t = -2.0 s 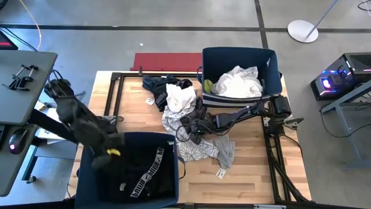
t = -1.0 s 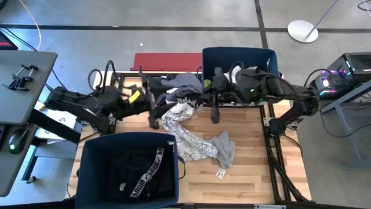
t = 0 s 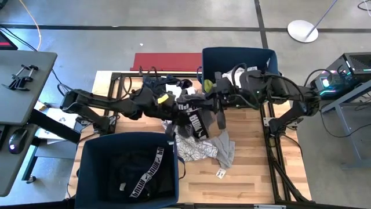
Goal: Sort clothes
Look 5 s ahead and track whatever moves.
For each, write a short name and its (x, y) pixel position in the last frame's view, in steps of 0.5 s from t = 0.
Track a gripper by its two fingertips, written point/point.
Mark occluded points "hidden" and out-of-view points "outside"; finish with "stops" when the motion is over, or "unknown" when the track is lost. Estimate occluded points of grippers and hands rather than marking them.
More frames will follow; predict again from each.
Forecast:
dark grey boxer briefs: (194, 118) (180, 101) (161, 103) (148, 151) (139, 167) (140, 179) (140, 181) (142, 178) (150, 176) (152, 175) (153, 175)
robot's left gripper: (201, 117)/(201, 118) (180, 99)/(180, 99) (165, 112)/(165, 112) (157, 167)/(157, 167) (144, 180)/(144, 180) (148, 198)/(148, 198) (141, 191)/(144, 195) (140, 187)/(143, 190) (130, 179)/(133, 185) (134, 174)/(136, 179) (147, 129)/(147, 134)
robot's right gripper: (195, 102)/(195, 101) (219, 104)/(220, 99) (234, 108)/(236, 102) (232, 88)/(234, 82) (227, 90)/(228, 84) (227, 96)/(228, 89) (228, 102)/(229, 96) (221, 117)/(221, 111) (231, 150)/(231, 143) (222, 154)/(223, 144) (227, 153)/(227, 152)

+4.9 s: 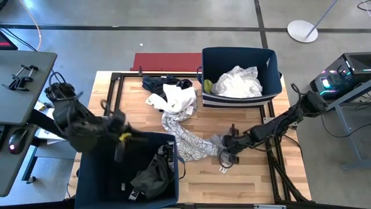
light grey garment: (223, 149) (223, 127) (236, 62) (240, 64) (240, 82) stops
white garment: (173, 99) (173, 99) (173, 99) (173, 99) (173, 99) (173, 99) (173, 99) (172, 100) (177, 81) (195, 62) (230, 79)
robot's left gripper: (148, 135)/(149, 140) (146, 120)/(147, 126) (151, 125)/(153, 131) (152, 124)/(154, 130) (150, 113)/(153, 119) (150, 107)/(152, 112) (147, 108)/(149, 112) stops
robot's right gripper: (225, 150)/(226, 148) (226, 136)/(226, 136) (251, 49)/(252, 48) (238, 73)/(239, 72) (250, 73)/(258, 65) (202, 82)/(204, 72) (183, 108)/(180, 98) (181, 108)/(180, 104) (180, 100)/(180, 100) (222, 44)/(222, 44) (237, 82)/(237, 81)

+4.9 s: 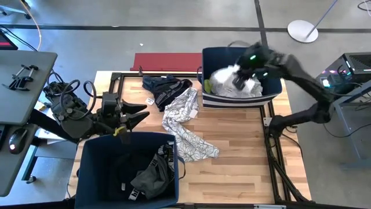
white patterned garment: (187, 129) (187, 129) (187, 129) (187, 129) (187, 129) (187, 129) (200, 109) (214, 88) (251, 61) (269, 88) (265, 99)
robot's left gripper: (147, 106)/(150, 112) (147, 106)/(149, 112) (147, 102)/(150, 107) (148, 86)/(152, 90) (144, 85)/(146, 90) (146, 91)/(148, 97) (145, 88)/(147, 93) (148, 89)/(151, 94) (145, 74)/(149, 79) (144, 51)/(148, 55) (146, 48)/(150, 52)
robot's right gripper: (235, 72)/(235, 72) (241, 96)/(245, 93) (246, 59)/(253, 55) (222, 100)/(221, 91) (191, 130)/(191, 122) (176, 123)/(178, 116) (186, 130)/(186, 130) (217, 88)/(218, 88) (288, 33)/(288, 33) (249, 88)/(249, 88) (242, 99)/(242, 99)

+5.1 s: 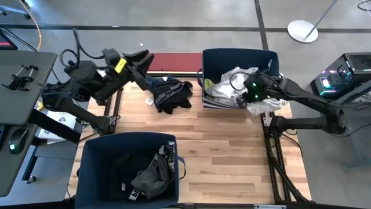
white patterned garment: (264, 101) (254, 94) (249, 90) (247, 87) (244, 85) (243, 84) stops
black boxer briefs: (172, 95) (172, 95) (172, 95) (172, 95) (172, 95) (172, 95) (172, 95) (172, 97) (172, 99) (173, 94) (162, 73)
navy garment: (160, 84) (160, 84) (160, 84) (160, 84) (160, 84) (160, 84) (160, 84) (162, 86) (164, 88) (171, 90) (179, 93)
black sock: (177, 99) (177, 99) (177, 99) (177, 99) (177, 99) (177, 99) (177, 99) (177, 101) (178, 103) (179, 106) (181, 108)
small white tag: (150, 102) (150, 102) (150, 102) (150, 102) (150, 102) (150, 102) (150, 102) (150, 102) (150, 102) (153, 103) (157, 105)
robot's left gripper: (149, 50)/(153, 54) (160, 65)/(163, 70) (160, 71)/(163, 77) (157, 67)/(160, 72) (156, 62)/(160, 66) (174, 83)/(178, 84) (171, 88)/(178, 89) (167, 89)/(175, 92) (170, 99)/(174, 101) (173, 88)/(173, 88) (158, 66)/(158, 66)
robot's right gripper: (240, 99)/(240, 99) (233, 97)/(236, 96) (230, 67)/(234, 65) (236, 87)/(240, 86) (230, 79)/(233, 78) (245, 55)/(250, 52) (246, 65)/(252, 60) (246, 66)/(252, 60) (245, 69)/(250, 62) (244, 64)/(249, 58) (242, 56)/(247, 50)

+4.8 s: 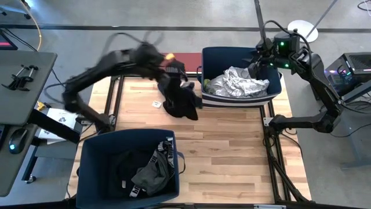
black boxer briefs: (174, 85) (143, 56) (152, 146) (148, 156) (144, 166) (141, 174) stops
robot's left gripper: (168, 75)/(168, 75) (129, 57)/(129, 57) (140, 121)/(140, 121) (135, 178)/(135, 178) (137, 176)/(143, 180) (141, 165)/(146, 164) (179, 90)/(181, 90) (179, 94)/(181, 95) (181, 91)/(184, 93) (177, 96)/(182, 102) (178, 92)/(178, 93)
robot's right gripper: (243, 60)/(248, 54) (238, 48)/(244, 41) (224, 42)/(230, 36) (223, 40)/(228, 33) (222, 43)/(227, 37) (222, 44)/(227, 38) (235, 47)/(240, 41) (255, 53)/(260, 48) (258, 52)/(264, 48) stops

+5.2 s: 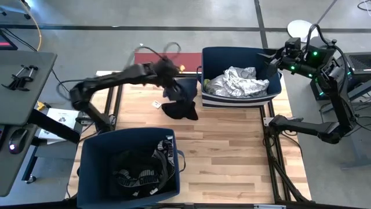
navy garment: (181, 89) (169, 117) (156, 145) (144, 172) stops
black sock: (181, 108) (181, 108) (181, 108) (181, 108) (181, 108) (181, 108) (181, 108) (181, 108) (181, 108) (178, 113) (176, 117)
robot's left gripper: (178, 84)/(178, 84) (159, 65)/(159, 65) (145, 141)/(145, 141) (141, 170)/(141, 170) (141, 173)/(143, 175) (140, 164)/(142, 165) (174, 68)/(174, 68) (181, 93)/(183, 95) (181, 109)/(186, 114) (180, 115)/(181, 116) (178, 112)/(178, 112)
robot's right gripper: (258, 54)/(263, 50) (256, 42)/(262, 37) (243, 22)/(250, 16) (234, 25)/(241, 18) (244, 25)/(251, 17) (243, 26)/(250, 18) (253, 27)/(260, 19) (272, 44)/(279, 37) (268, 53)/(274, 45) (268, 53)/(274, 45) (264, 50)/(270, 42)

